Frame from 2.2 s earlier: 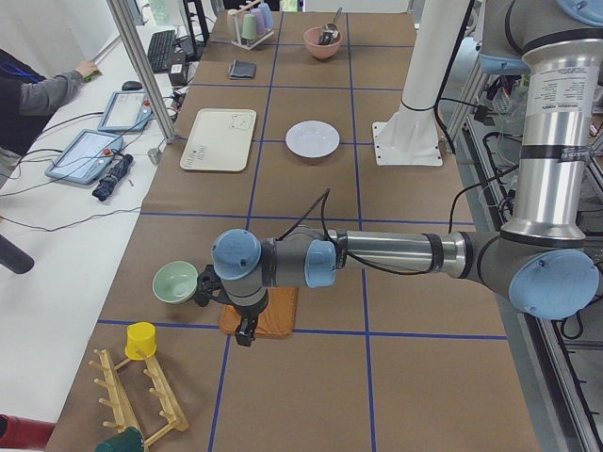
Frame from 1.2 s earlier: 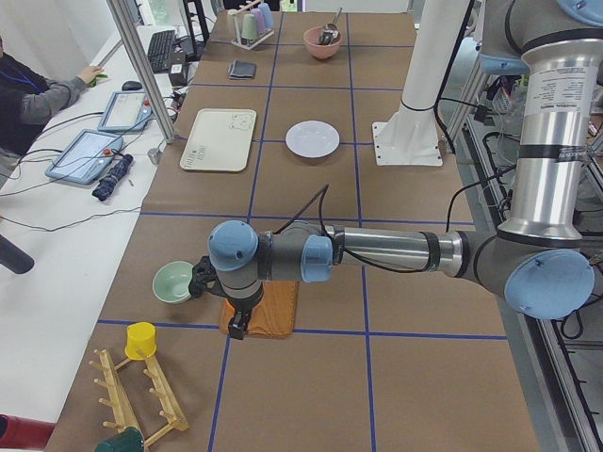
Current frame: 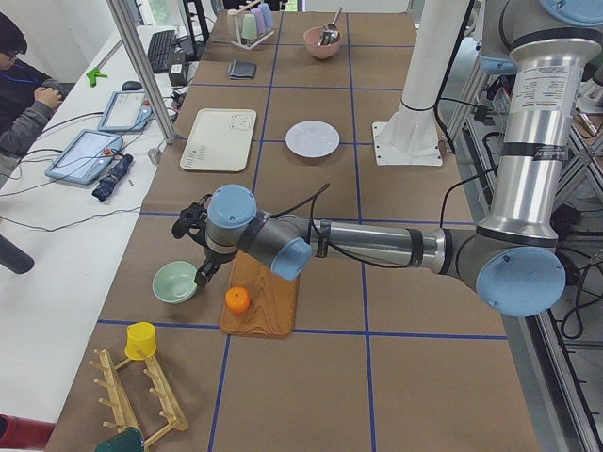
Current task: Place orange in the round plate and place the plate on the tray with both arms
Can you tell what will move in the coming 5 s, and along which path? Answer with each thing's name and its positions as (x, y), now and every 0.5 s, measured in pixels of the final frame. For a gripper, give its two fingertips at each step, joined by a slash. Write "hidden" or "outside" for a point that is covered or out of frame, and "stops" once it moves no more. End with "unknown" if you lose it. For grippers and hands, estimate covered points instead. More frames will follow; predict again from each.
orange: (237, 299) (237, 299) (238, 298) (240, 296) (242, 295) (244, 293) (246, 292) (246, 273) (246, 253) (263, 206) (279, 159)
robot's left gripper: (205, 281)/(225, 253) (221, 289)/(236, 263) (232, 304)/(245, 279) (235, 308)/(248, 284) (231, 301)/(244, 278) (232, 299)/(245, 276) (235, 302)/(248, 278) (237, 295)/(248, 276) (238, 260)/(248, 242) (246, 197)/(252, 180) (269, 157)/(275, 143)
robot's right gripper: (282, 12)/(280, 4) (279, 31)/(280, 24) stops

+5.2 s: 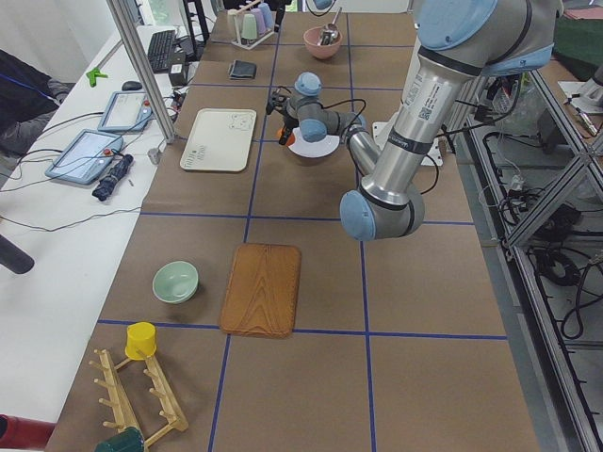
orange: (286, 137) (300, 138) (312, 139) (312, 139) (312, 139) (312, 139) (312, 139) (312, 139) (312, 139) (312, 139) (307, 141)
robot's left gripper: (281, 144)/(287, 131) (304, 141)/(309, 129) (306, 142)/(312, 126) (289, 136)/(295, 118) (239, 168)/(254, 151) (191, 233)/(215, 215) (173, 322)/(198, 291) (201, 370)/(224, 333) (211, 379)/(232, 341) stops
robot's right gripper: (274, 34)/(276, 27) (273, 34)/(276, 28) (273, 36)/(276, 30) (275, 39)/(279, 36) (279, 55)/(284, 54) (296, 79)/(302, 81) (319, 97)/(326, 100) (328, 114)/(334, 117) (326, 122)/(332, 123) (322, 128)/(327, 128) (318, 130)/(321, 130)

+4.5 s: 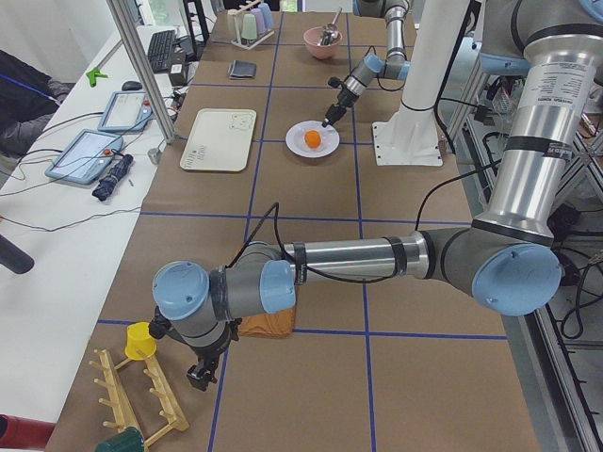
orange: (312, 139) (306, 141) (301, 144) (292, 140) (282, 134) (271, 129) (245, 127) (220, 125) (208, 132) stops
white round plate: (313, 138) (311, 139) (309, 140) (301, 135) (291, 129) (280, 122) (255, 121) (230, 119) (218, 127) (217, 130) (219, 132)
robot's left gripper: (213, 380)/(234, 341) (212, 379)/(233, 341) (210, 377)/(231, 339) (209, 373)/(231, 336) (210, 367)/(230, 329) (225, 359)/(242, 322) (239, 343)/(248, 305) (240, 330)/(246, 293) (239, 327)/(246, 290) stops
robot's right gripper: (321, 128)/(326, 128) (318, 130)/(320, 130) (317, 128)/(318, 128) (311, 121)/(312, 122) (303, 114)/(303, 115) (288, 104)/(288, 104) (266, 93)/(267, 94) (241, 103)/(242, 103) (228, 113)/(228, 114) (228, 115)/(230, 116) (242, 106)/(253, 111)

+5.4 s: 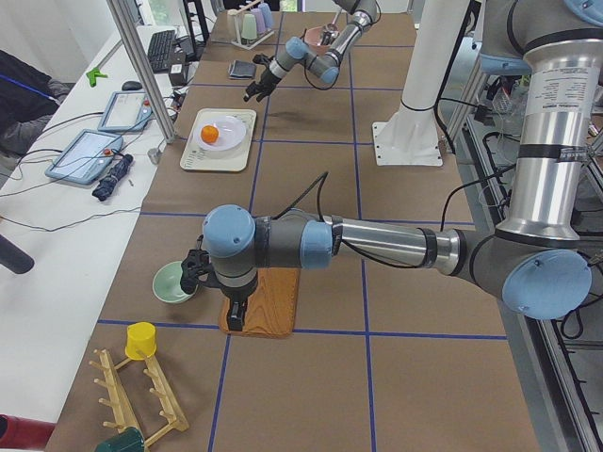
robot's left gripper: (240, 323)/(246, 287) (240, 323)/(247, 286) (239, 323)/(247, 287) (242, 326)/(251, 290) (248, 331)/(257, 295) (249, 330)/(258, 294) (261, 338)/(268, 301) (267, 343)/(274, 306) stops
robot's right gripper: (243, 102)/(255, 102) (249, 69)/(255, 63) (265, 32)/(266, 24) (276, 13)/(275, 4) (288, 9)/(287, 0) (297, 11)/(296, 2) (297, 8)/outside stops

